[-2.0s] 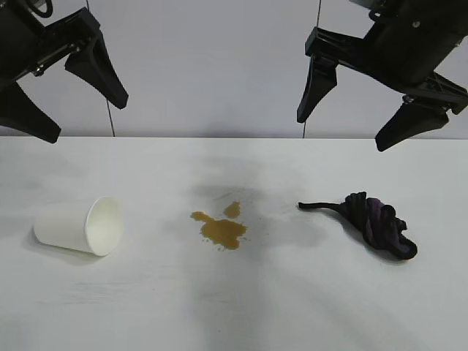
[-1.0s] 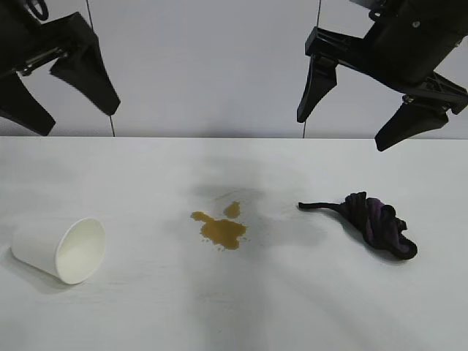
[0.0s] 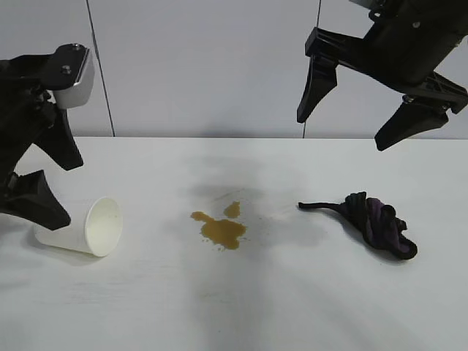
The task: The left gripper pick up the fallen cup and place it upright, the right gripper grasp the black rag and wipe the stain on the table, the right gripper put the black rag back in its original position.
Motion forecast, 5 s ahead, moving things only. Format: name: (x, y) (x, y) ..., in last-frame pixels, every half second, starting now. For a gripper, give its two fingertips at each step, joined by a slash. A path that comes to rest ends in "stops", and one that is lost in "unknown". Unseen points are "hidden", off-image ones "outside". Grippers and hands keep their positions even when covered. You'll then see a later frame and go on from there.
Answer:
white paper cup: (80, 226) (76, 233) (73, 239) (84, 219) (100, 191) (115, 175) (127, 197) (139, 214) (131, 222) stops
robot's left gripper: (83, 192)/(73, 230) (92, 227)/(83, 266) (92, 254)/(82, 288) (120, 240)/(114, 264) (151, 129)/(153, 145) (145, 177)/(148, 194) (148, 202)/(150, 220) (168, 214)/(170, 234) (167, 203)/(172, 230) (130, 146)/(152, 144) (78, 144)/(115, 120)

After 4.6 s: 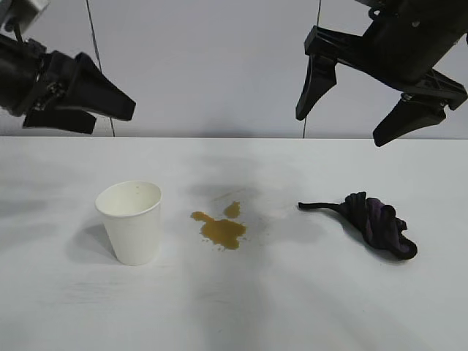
black rag: (373, 223) (373, 223) (373, 223) (373, 223) (373, 223) (372, 223) (365, 220) (326, 202) (264, 205) (219, 222) (237, 216)
robot's left gripper: (116, 134)/(142, 124) (76, 144)/(115, 116) (67, 151)/(110, 119) (66, 151)/(110, 118) (73, 146)/(116, 111) stops
robot's right gripper: (316, 126)/(364, 142) (316, 126)/(364, 142) (316, 127)/(364, 142) (317, 129)/(364, 142) (358, 177)/(404, 177) (361, 221)/(401, 219) (377, 237)/(400, 236) (337, 210)/(342, 211) (231, 187)/(236, 187) (223, 228)/(228, 228) (275, 213)/(279, 213)

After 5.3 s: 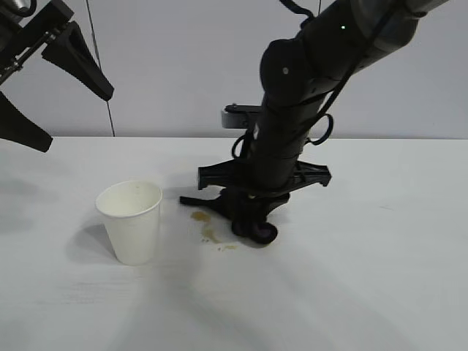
black rag: (240, 215) (207, 233) (263, 206) (210, 222) (187, 213) (234, 198) (294, 187) (372, 198) (374, 232) stops
robot's right gripper: (250, 221)/(255, 221) (207, 239)/(212, 238) (279, 212)/(283, 212) (210, 229)/(215, 229) (185, 216)/(189, 216) (243, 208)/(247, 208) (299, 191)/(304, 191) (376, 201)/(389, 201) (322, 188)/(370, 201) (348, 143)/(397, 161) (345, 124)/(393, 142)

